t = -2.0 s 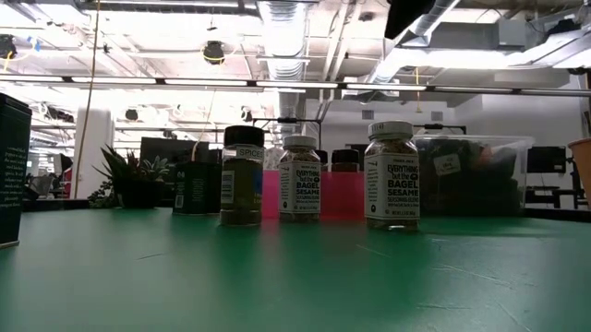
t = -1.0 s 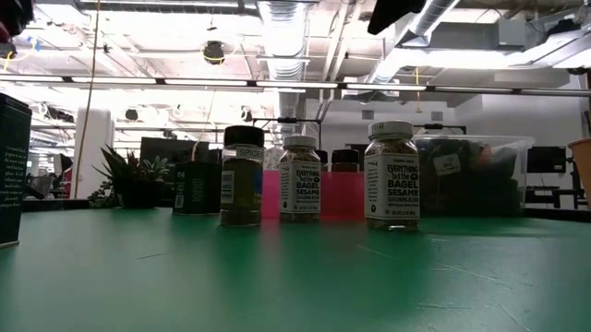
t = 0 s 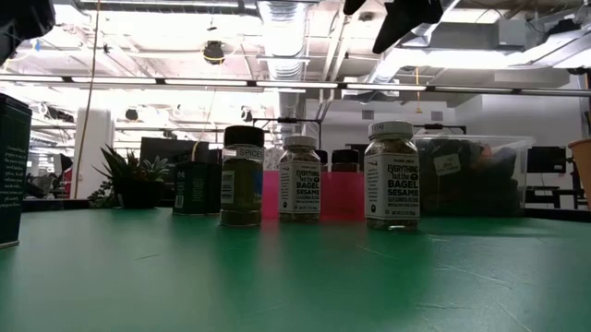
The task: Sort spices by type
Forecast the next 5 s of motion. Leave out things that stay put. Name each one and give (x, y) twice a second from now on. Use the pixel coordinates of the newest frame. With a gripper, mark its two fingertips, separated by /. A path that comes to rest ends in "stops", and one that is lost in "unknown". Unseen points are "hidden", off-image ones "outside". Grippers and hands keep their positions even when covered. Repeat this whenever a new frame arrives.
robot's left gripper: outside outside outside outside outside outside outside outside (6, 140)/outside outside (23, 123)/outside
robot's right gripper: (346, 16)/(376, 55) (332, 4)/(364, 48) (333, 1)/(365, 47) outside/(368, 46) outside/(368, 46) outside/(368, 46) outside/(367, 45) outside/(349, 43) outside/(331, 26) outside/(333, 23) outside/(329, 27)

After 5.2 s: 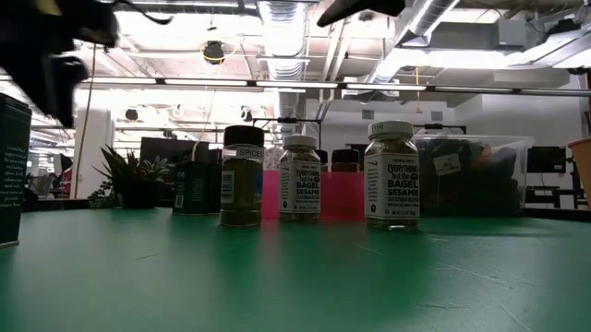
black-capped jar of green spice: (242, 176) (242, 176) (242, 176) (242, 176) (242, 176) (238, 176) (254, 126) (266, 133) (273, 156) (274, 173) (274, 183)
robot's left gripper: (72, 126)/(52, 114) (155, 103)/(139, 70) (240, 104)/(243, 82) (247, 135)/(257, 121) (249, 157)/(254, 147) (254, 157)/(254, 150) (261, 117)/(259, 102) (284, 107)/(284, 98) (284, 142)/(284, 137) (281, 154)/(281, 149) (286, 125)/(291, 119)
robot's right gripper: outside/(320, 29) outside/(382, 43) outside/(440, 28) outside/(489, 12) outside/(464, 14) outside outside outside/(454, 3) outside/(438, 14) outside/(428, 15) outside/(430, 12)

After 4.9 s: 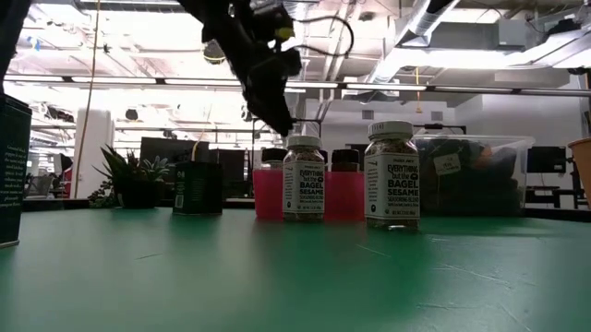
white-capped bagel seasoning jar: (392, 176) (392, 176) (392, 176) (392, 176) (391, 176) (389, 175) (393, 176) (405, 163) (436, 107) (507, 55) (574, 46)
robot's left gripper: (285, 135)/(290, 129) (295, 98)/(300, 77) (277, 13)/outside outside (222, 4)/outside (228, 60)/(234, 46) (213, 72)/(220, 57) (210, 69)/(216, 57) (208, 72)/(216, 62) (213, 67)/(223, 54) (218, 86)/(233, 66)
robot's right gripper: outside/(429, 14) outside/(447, 11) (416, 42)/(430, 74) (364, 63)/(383, 97) (338, 110)/(368, 134) (360, 131)/(391, 150) (376, 154)/(400, 169) (391, 156)/(408, 166) (405, 81)/(415, 100) (472, 28)/(484, 60) outside

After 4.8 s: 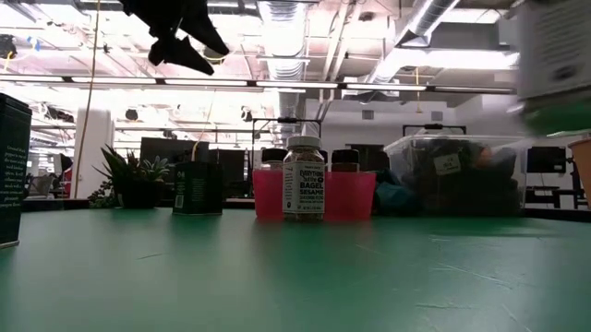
robot's left gripper: (215, 72)/(228, 55) (209, 98)/(225, 72) (201, 97)/(219, 71) (201, 97)/(219, 71) (201, 95)/(218, 68) (201, 95)/(218, 68) (201, 95)/(218, 67) (200, 95)/(216, 67) (199, 88)/(214, 58) (175, 59)/(188, 28) (174, 59)/(187, 27)
robot's right gripper: (534, 9)/(536, 48) outside outside outside outside outside outside (341, 78)/(369, 111) (282, 108)/(307, 122) (282, 130)/(308, 140) (287, 153)/(308, 161)

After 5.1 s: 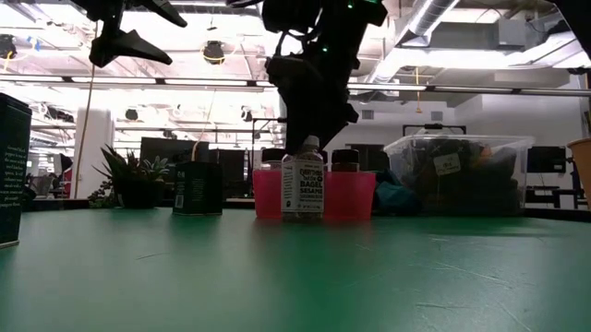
white-capped bagel seasoning jar: (302, 179) (319, 158) hidden hidden hidden hidden hidden hidden hidden hidden hidden
robot's left gripper: (174, 59)/(187, 27) (174, 59)/(187, 27) (176, 63)/(190, 32) (183, 56)/(196, 21) (176, 57)/(188, 21) (164, 55)/(167, 11) (152, 106)/(165, 83) (159, 133)/(171, 128) (180, 133)/(190, 127) (196, 159)/(209, 158) (179, 189)/(197, 193)
robot's right gripper: (288, 156)/(306, 162) (304, 133)/(318, 141) outside/(432, 25) outside outside outside outside outside (285, 38)/(314, 60) (292, 48)/(314, 65) (312, 13)/(330, 33)

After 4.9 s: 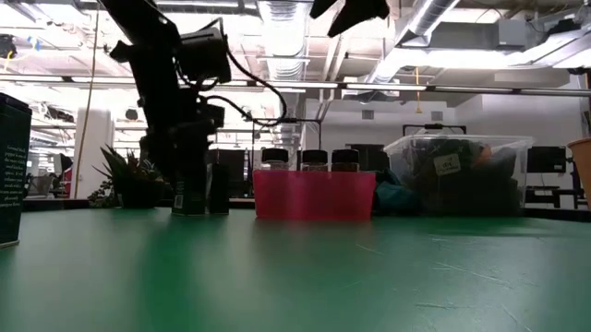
dark green spice tin with barcode: (189, 188) (191, 188) (185, 157) (224, 166) (263, 175) (297, 182) (310, 185) (322, 188) (322, 188) (317, 187) (317, 187)
robot's left gripper: (182, 189)/(198, 193) (183, 188)/(195, 190) (177, 164)/(186, 158) (203, 146)/(194, 137) (272, 147)/(258, 133) (303, 189)/(303, 187) (311, 157)/(333, 147) (265, 109)/(290, 106) (231, 81)/(250, 82) (213, 71)/(228, 74) (203, 64)/(217, 65)
robot's right gripper: (310, 17)/(328, 36) (314, 13)/(330, 33) (316, 20)/(332, 40) (321, 52)/(337, 75) (430, 41)/(430, 73) (504, 72)/(501, 100) (475, 74)/(476, 99) (389, 74)/(402, 105) (305, 120)/(335, 141) (288, 149)/(331, 164) (299, 165)/(330, 174)

